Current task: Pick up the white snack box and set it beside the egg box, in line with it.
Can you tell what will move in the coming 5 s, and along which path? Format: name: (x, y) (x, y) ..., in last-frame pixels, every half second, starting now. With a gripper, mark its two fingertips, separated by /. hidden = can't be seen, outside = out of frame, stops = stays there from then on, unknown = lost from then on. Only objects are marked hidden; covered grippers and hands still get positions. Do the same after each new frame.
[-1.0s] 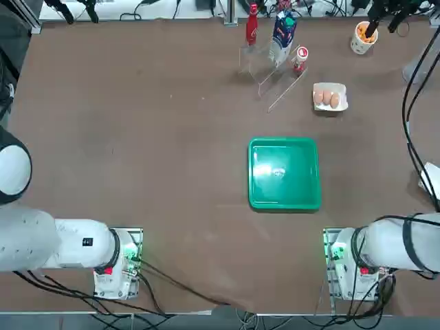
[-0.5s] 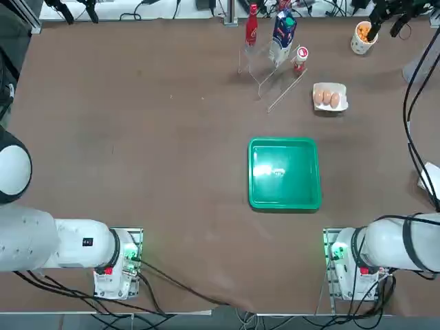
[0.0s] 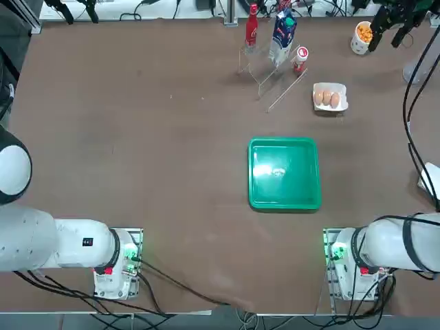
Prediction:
white snack box: (434, 181) (434, 181) (434, 181) (434, 181) (434, 181) (434, 181) (434, 181) (434, 181) (439, 151) (416, 98) (388, 89)
right gripper: (371, 51)/(395, 47) (396, 82)/(413, 78) (421, 113)/(431, 109) (422, 145)/(439, 141) (419, 168)/(439, 164) (416, 173)/(435, 179) (419, 175)/(425, 176) (419, 175)/(424, 176) (428, 140)/(433, 140) (398, 89)/(404, 89) (372, 88)/(377, 87)

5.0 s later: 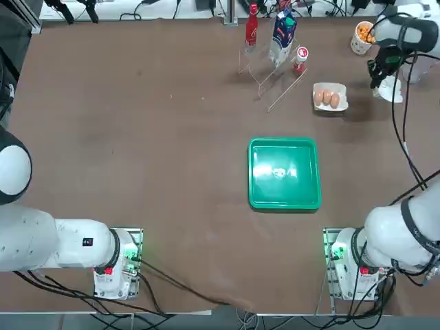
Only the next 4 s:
white snack box: (388, 89) (382, 93) (379, 97) (378, 99) stops
right gripper: (372, 88)/(377, 87) (366, 93)/(371, 92) (364, 97)/(368, 96) (361, 100)/(368, 99) (359, 93)/(373, 90) (364, 61)/(386, 57) (379, 25)/(404, 23) (380, 25)/(406, 23) (377, 34)/(403, 32)

